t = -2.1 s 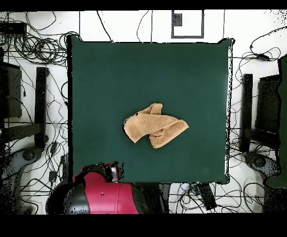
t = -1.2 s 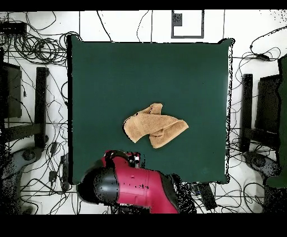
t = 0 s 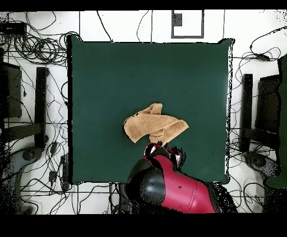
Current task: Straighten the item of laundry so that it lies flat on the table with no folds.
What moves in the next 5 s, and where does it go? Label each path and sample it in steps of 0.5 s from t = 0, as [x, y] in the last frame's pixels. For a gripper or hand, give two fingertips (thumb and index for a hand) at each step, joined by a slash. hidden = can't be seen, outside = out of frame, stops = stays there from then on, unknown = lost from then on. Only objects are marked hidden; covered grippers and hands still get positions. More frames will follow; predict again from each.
gripper: [165, 142]/[175, 146] [168, 145]/[178, 149] [170, 146]/[179, 149] [169, 146]/[178, 150] [171, 140]/[179, 144] [175, 127]/[184, 131] [175, 123]/[183, 128] [159, 126]/[166, 130] [148, 128]/[156, 131] stops

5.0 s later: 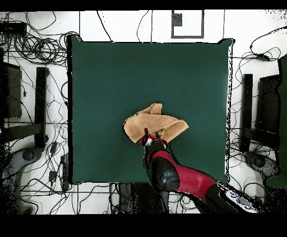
gripper: [148, 129]/[155, 132] [149, 129]/[157, 132] [152, 130]/[159, 133] [150, 134]/[157, 137] [145, 138]/[152, 141] [147, 140]/[154, 142] [151, 140]/[158, 143] [153, 140]/[159, 143] [153, 139]/[160, 142] [158, 137]/[165, 139] [160, 135]/[168, 138]

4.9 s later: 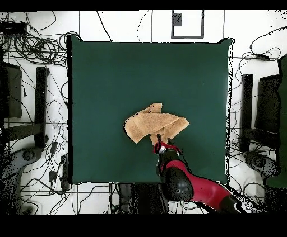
tan towel: [156, 124] [156, 124] [156, 124] [155, 125] [156, 125] [157, 125] [155, 124] [151, 123] [148, 122] [153, 120] [157, 122]
human hand: outside outside outside outside outside [18, 20]/[17, 27] [25, 21]/[22, 28] outside outside outside outside
gripper: [160, 135]/[167, 138] [161, 134]/[168, 137] [160, 131]/[167, 134] [158, 134]/[165, 137] [159, 133]/[165, 137] [162, 133]/[167, 137] [161, 131]/[166, 136] [156, 132]/[157, 133] [151, 131]/[152, 131] [161, 128]/[162, 129] [166, 131]/[166, 131]

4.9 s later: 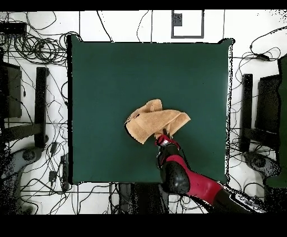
tan towel: [156, 121] [159, 126] [163, 129] [164, 131] [165, 131] [165, 132] [165, 132] [163, 136] [167, 138] [170, 137] [160, 142]
gripper: [166, 130]/[166, 130] [170, 137]/[170, 137] [176, 140]/[176, 140] [178, 143]/[178, 143] [178, 143]/[178, 143] [177, 143]/[177, 143] [178, 142]/[178, 142] [173, 144]/[173, 145] [172, 144]/[172, 145] [177, 138]/[177, 139] [165, 143]/[165, 144]

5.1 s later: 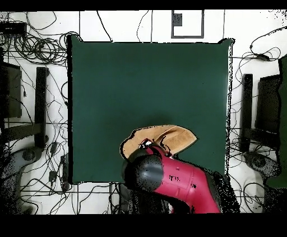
tan towel: [156, 144] [141, 153] [152, 152] [167, 145] [172, 138] [170, 135] [167, 135] [172, 134] [166, 130] [174, 130] [203, 136]
gripper: [160, 146]/[161, 146] [145, 155]/[145, 156] [156, 155]/[156, 156] [172, 151]/[172, 152] [182, 137]/[182, 138] [176, 139]/[176, 139] [167, 137]/[168, 137] [184, 138]/[184, 139] [171, 132]/[172, 132] [181, 132]/[182, 133] [214, 141]/[214, 142]

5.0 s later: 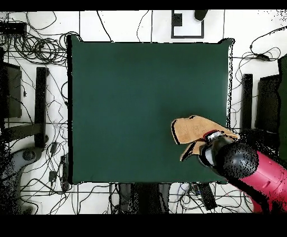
tan towel: [203, 136] [183, 132] [165, 128] [151, 128] [130, 128] [150, 130] [167, 130] [154, 147] [151, 150] [169, 135] [183, 122]
gripper: [214, 141]/[214, 142] [190, 133]/[191, 134] [170, 129]/[170, 130] [154, 129]/[154, 129] [133, 129]/[133, 130] [153, 132]/[153, 132] [179, 133]/[180, 134] [161, 148]/[162, 149] [153, 156]/[153, 156] [175, 140]/[176, 141] [189, 126]/[189, 127]

